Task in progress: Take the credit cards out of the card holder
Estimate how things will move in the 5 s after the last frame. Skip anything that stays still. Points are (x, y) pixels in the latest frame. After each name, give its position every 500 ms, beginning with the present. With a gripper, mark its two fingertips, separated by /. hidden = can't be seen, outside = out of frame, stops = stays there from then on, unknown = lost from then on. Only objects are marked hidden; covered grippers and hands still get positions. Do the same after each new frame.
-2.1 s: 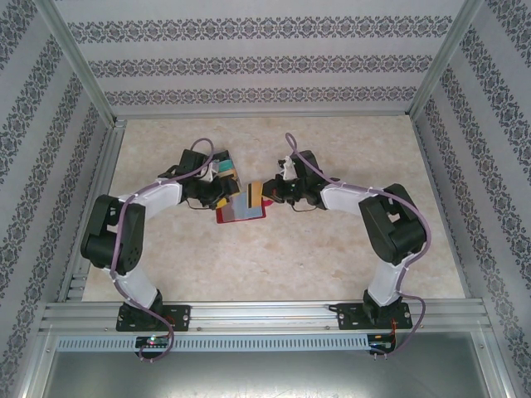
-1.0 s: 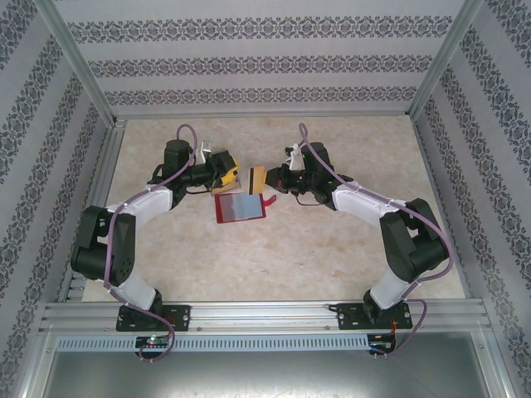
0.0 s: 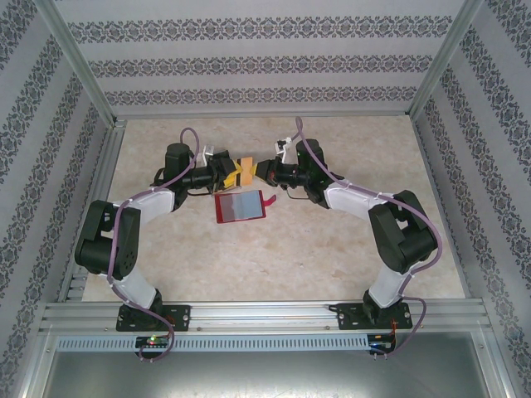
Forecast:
orange card with black stripe: (245, 172) (245, 172) (246, 173) (244, 175) (235, 174) (225, 174) (223, 174) (226, 176) (230, 177) (227, 177) (223, 177)
robot's left gripper: (240, 175)/(242, 169) (240, 174)/(242, 170) (241, 172)/(241, 172) (239, 172)/(239, 172) (218, 166)/(218, 166) (212, 162)/(212, 162) (217, 169)/(218, 170) (227, 157)/(229, 159) (232, 166)/(233, 167) (193, 143)/(222, 155) (191, 160)/(213, 158)
robot's right gripper: (251, 172)/(251, 172) (253, 173)/(253, 173) (253, 173)/(254, 174) (254, 175)/(267, 187) (261, 173)/(277, 182) (270, 173)/(287, 181) (275, 174)/(292, 182) (277, 178)/(295, 185) (288, 184)/(304, 191) (291, 186)/(308, 192) (285, 185)/(303, 191)

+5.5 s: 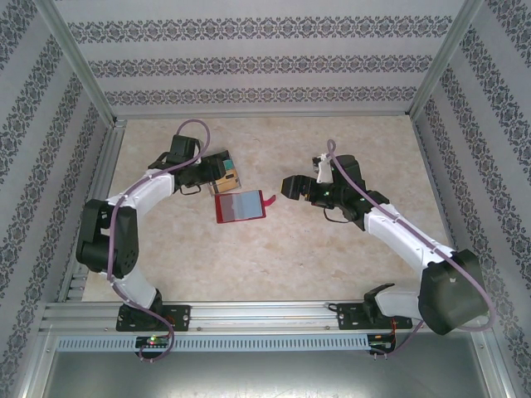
orange card with black stripe: (218, 177) (220, 178) (222, 178) (226, 177) (230, 177) (230, 176) (231, 176) (231, 176) (228, 177) (225, 179) (224, 179)
robot's left gripper: (203, 177)/(221, 171) (206, 176)/(224, 170) (211, 171)/(228, 166) (223, 167)/(240, 162) (225, 168)/(241, 164) (227, 168)/(243, 166) (227, 166)/(240, 165) (232, 164)/(244, 164) (226, 167)/(238, 168) (221, 171)/(234, 173) (227, 172)/(242, 174)

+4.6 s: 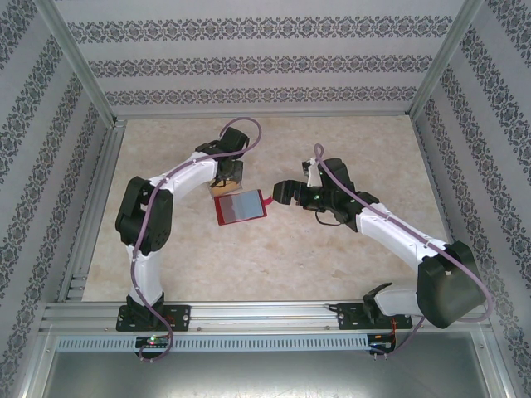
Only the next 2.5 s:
robot's left gripper: (222, 172)/(235, 173) (226, 172)/(244, 173) (179, 167)/(208, 160) (133, 201)/(161, 190) (146, 194)/(174, 189) (156, 189)/(184, 188)
robot's right gripper: (273, 192)/(294, 197) (273, 194)/(294, 199) (292, 184)/(316, 190) (339, 185)/(370, 188) (352, 183)/(381, 187) (345, 181)/(373, 182)

